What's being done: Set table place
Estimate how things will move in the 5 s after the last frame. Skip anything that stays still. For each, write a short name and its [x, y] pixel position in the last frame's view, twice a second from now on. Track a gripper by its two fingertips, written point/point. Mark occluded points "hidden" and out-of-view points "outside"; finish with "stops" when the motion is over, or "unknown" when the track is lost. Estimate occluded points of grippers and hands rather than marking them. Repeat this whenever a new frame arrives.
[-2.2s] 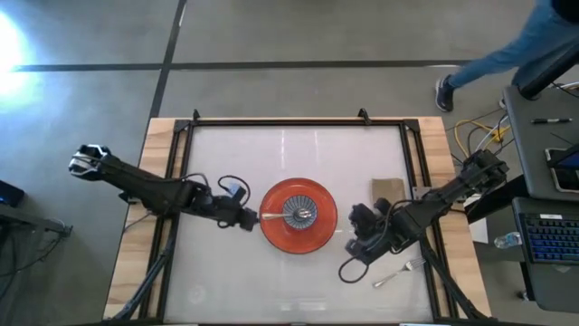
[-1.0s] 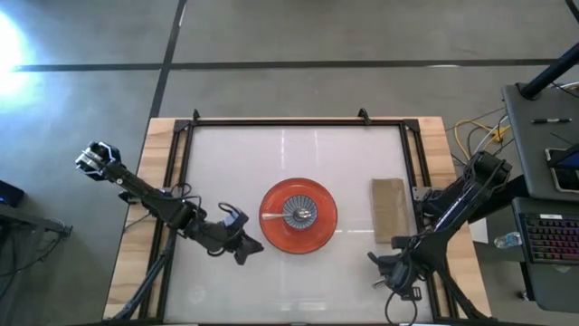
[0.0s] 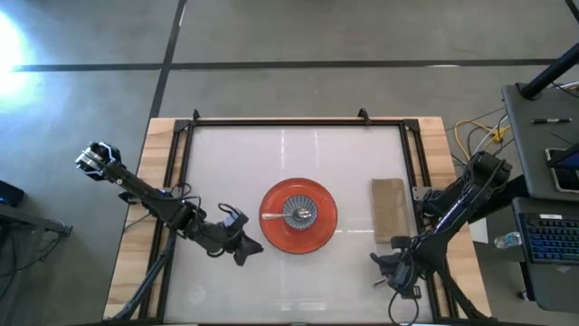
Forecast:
silver fork: [399, 273] [399, 272] [397, 270] [391, 267] [369, 257] [359, 252] [365, 258] [366, 264] [366, 264] [366, 264] [361, 269]
robot's left gripper: [262, 247]/[263, 249] [262, 247]/[263, 249] [262, 246]/[264, 248] [262, 246]/[264, 248] [262, 246]/[264, 248] [262, 245]/[264, 248] [262, 246]/[264, 249] [261, 249]/[263, 251] [252, 245]/[254, 249] stops
robot's right gripper: [400, 278]/[399, 273] [399, 276]/[398, 271] [398, 275]/[398, 271] [398, 273]/[398, 272] [371, 274]/[371, 273] [349, 242]/[349, 242] [365, 266]/[365, 266] [364, 268]/[367, 264] [351, 253]/[354, 253] [360, 246]/[360, 246] [353, 245]/[353, 245]

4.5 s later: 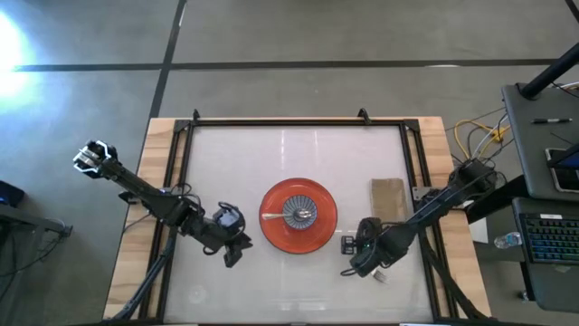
silver fork: [366, 264] [361, 269] [356, 275] [357, 281] [366, 287] [368, 287] [367, 286] [365, 282] [356, 272] [346, 262] [344, 260]
robot's right gripper: [360, 246]/[360, 246] [353, 245]/[353, 245] [344, 257]/[344, 257] [357, 277]/[357, 277] [366, 283]/[366, 283] [379, 292]/[379, 292] [383, 283]/[383, 283] [376, 273]/[376, 273] [367, 262]/[367, 262] [355, 247]/[355, 247] [355, 246]/[356, 246]

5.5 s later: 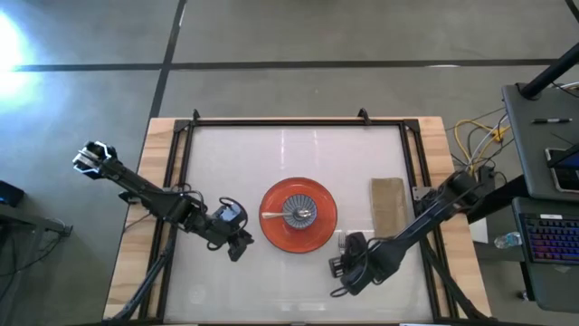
silver fork: [344, 260] [344, 260] [345, 250] [346, 240] [346, 228] [346, 216] [345, 209] stops
robot's left gripper: [253, 237]/[254, 241] [252, 237]/[254, 241] [252, 237]/[254, 241] [252, 237]/[253, 241] [251, 241]/[252, 244] [250, 243]/[251, 246] [250, 243]/[251, 246] [250, 242]/[251, 246] [250, 242]/[252, 245] [256, 237]/[258, 240] [276, 216]/[275, 220]
robot's right gripper: [344, 262]/[349, 261] [340, 263]/[345, 261] [343, 258]/[346, 257] [344, 237]/[344, 237] [352, 227]/[352, 227] [346, 214]/[346, 214] [344, 205]/[344, 205] [343, 205]/[343, 205] [339, 204]/[342, 205] [328, 190]/[330, 188] [358, 191]/[357, 186]

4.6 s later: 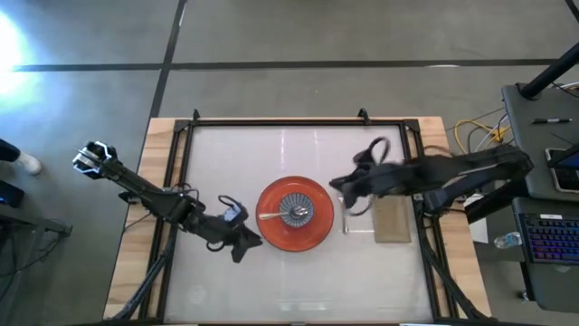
robot's left gripper: [260, 238]/[261, 241] [272, 207]/[271, 211] [250, 191]/[249, 196] [228, 178]/[226, 182] [237, 177]/[237, 180] stops
robot's right gripper: [329, 186]/[331, 184] [371, 191]/[369, 187] [411, 190]/[408, 185] [415, 194]/[412, 190] [398, 202]/[396, 198] [395, 202]/[393, 198] [394, 196]/[391, 192] [383, 201]/[381, 197] [372, 210]/[370, 206] stops

